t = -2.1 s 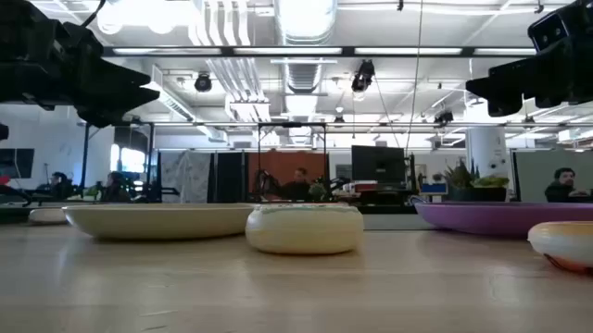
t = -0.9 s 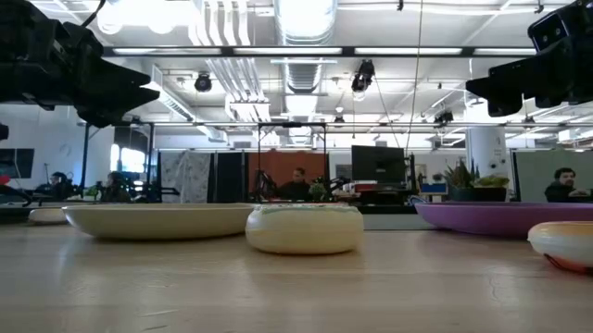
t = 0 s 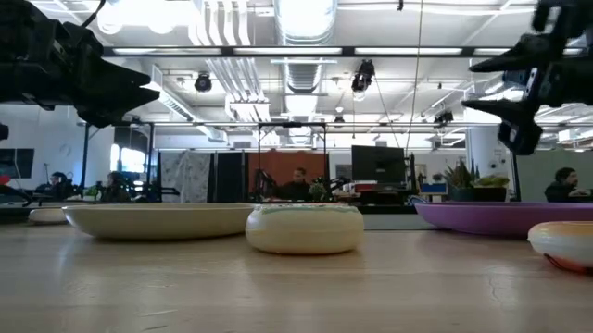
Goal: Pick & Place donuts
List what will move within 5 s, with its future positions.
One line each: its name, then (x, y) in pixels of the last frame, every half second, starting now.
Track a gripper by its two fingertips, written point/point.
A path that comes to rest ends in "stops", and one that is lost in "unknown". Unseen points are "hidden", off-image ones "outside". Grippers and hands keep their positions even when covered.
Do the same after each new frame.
lavender frosted donut: hidden hidden hidden hidden hidden hidden hidden (543, 144) (549, 192) (550, 205) (549, 207)
robot's left gripper: (154, 103)/(148, 93) (154, 104)/(148, 93) (154, 104)/(148, 93) (154, 104)/(148, 93) (154, 104)/(148, 93) (154, 104)/(148, 93) (154, 104)/(148, 93) (154, 104)/(148, 93) (154, 104)/(148, 93) (154, 104)/(148, 93) (156, 75)/(151, 54)
robot's right gripper: (467, 74)/(462, 103) (450, 67)/(449, 95) (435, 104)/(444, 129) (579, 150)/(582, 161) outside outside outside outside (555, 195)/(554, 200) (514, 141)/(506, 152) (454, 138)/(455, 151)

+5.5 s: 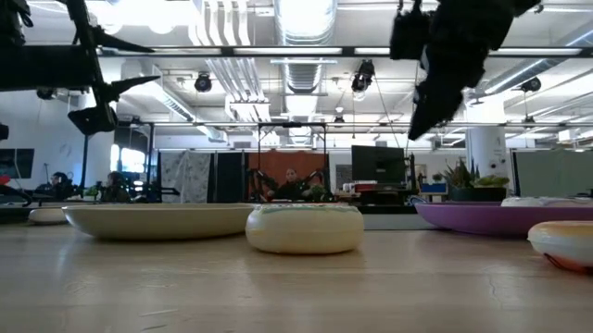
pale green frosted donut: (305, 229) (305, 229) (305, 229) (303, 230) (303, 229) (314, 226) (369, 194) (451, 140) (467, 192) (473, 206) (473, 206)
robot's left gripper: (159, 80)/(157, 61) (160, 96)/(161, 75) (148, 133)/(151, 113) (147, 135)/(150, 115) stops
robot's right gripper: (414, 125)/(410, 139) (392, 130)/(378, 143) (393, 166)/(354, 173) (345, 222)/(313, 214) (316, 201)/(298, 192) (330, 261)/(308, 243) (372, 204)/(371, 204) (451, 158)/(451, 158) (450, 197)/(459, 199) (445, 167)/(457, 176) (331, 147)/(328, 157)

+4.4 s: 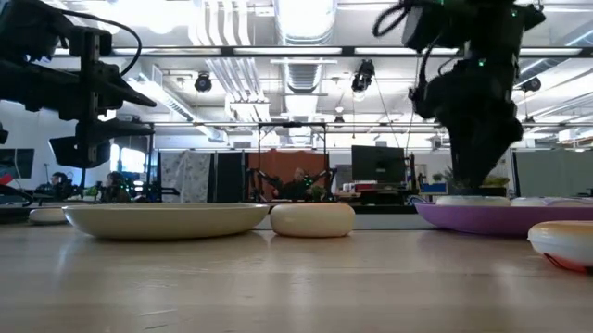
pink frosted donut: (312, 220) (312, 220) (312, 220) (313, 216) (310, 179) (278, 53) hidden hidden hidden hidden hidden
robot's left gripper: (147, 138)/(151, 118) (147, 139)/(151, 119) (146, 139)/(151, 120) (146, 140)/(150, 121) (152, 130)/(155, 110) (173, 49)/(170, 30) (204, 4)/outside outside outside outside outside
robot's right gripper: (459, 182)/(472, 187) (336, 124)/(334, 140) (315, 195)/(307, 194) (318, 228)/(315, 219) (299, 178)/(300, 179) (261, 32)/(262, 33) outside outside outside outside outside

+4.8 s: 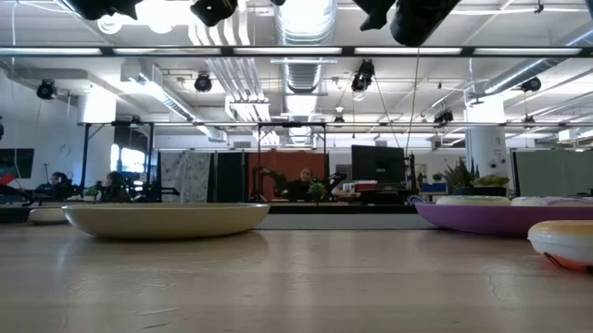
pale green frosted donut: (473, 206) (473, 206) (473, 206) (473, 206) (473, 206) (473, 206) (478, 206) (484, 206) (490, 206) stops
pink frosted donut: hidden hidden hidden (310, 57) (408, 87) (482, 168) (487, 188) (479, 190) (471, 192) stops
robot's left gripper: outside outside outside (280, 43)/(280, 41) (378, 101)/(378, 99) (455, 180)/(455, 178) (431, 206)/(447, 190) (415, 150)/(428, 131) (339, 136)/(350, 128) (220, 169)/(232, 168) (195, 182)/(209, 179)
robot's right gripper: outside outside outside (344, 38)/(350, 70) (400, 46)/(413, 69) (401, 42)/(413, 65) (408, 33)/(419, 55) (419, 24)/(430, 44) (420, 28)/(431, 47) (400, 61)/(414, 77) (379, 63)/(391, 82)

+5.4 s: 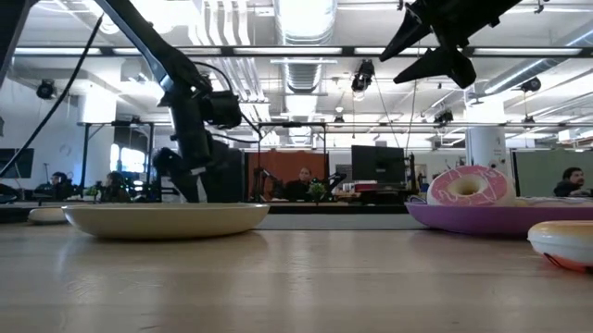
small red donut: hidden hidden (233, 166) (253, 90) (256, 73) (259, 71) (260, 73) (244, 110) (226, 157) (221, 209) hidden
robot's left gripper: (196, 202)/(210, 200) (209, 203)/(210, 203) (238, 166)/(238, 166) (248, 99)/(248, 99) (254, 83)/(254, 83) (256, 82)/(256, 82) (256, 85)/(256, 85) (228, 133)/(235, 123) (190, 74)/(197, 66) (165, 72)/(172, 65) (154, 75)/(160, 68)
robot's right gripper: (379, 62)/(392, 81) (380, 62)/(392, 81) (363, 35)/(370, 56) (317, 20)/(316, 30) (279, 57)/(277, 61) (267, 61)/(266, 67) (265, 69)/(265, 71) (272, 76)/(272, 77) (219, 164)/(220, 166) (223, 205)/(230, 214) (249, 188)/(262, 200)

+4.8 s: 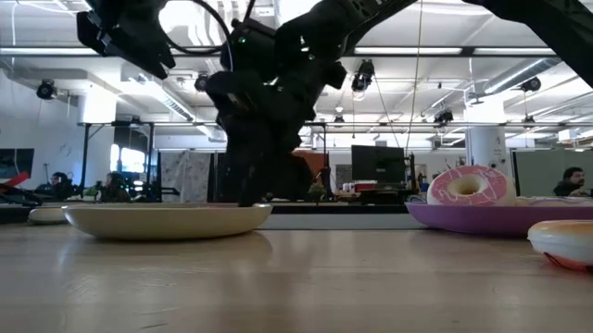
small orange donut: (577, 246) (577, 246) (577, 246) (577, 246) (579, 247) (540, 228) (343, 119) hidden hidden hidden hidden
robot's left gripper: (163, 73)/(170, 65) (146, 73)/(152, 67) (142, 77)/(147, 71) (153, 88)/(158, 80) (155, 88)/(160, 79) (155, 89)/(160, 81) (148, 90)/(156, 79) outside outside outside outside
robot's right gripper: (224, 194)/(240, 208) (296, 138)/(292, 148) (549, 170)/(499, 183) outside/(537, 206) outside/(556, 245) outside/(589, 273) (347, 140)/(347, 140) outside outside outside outside

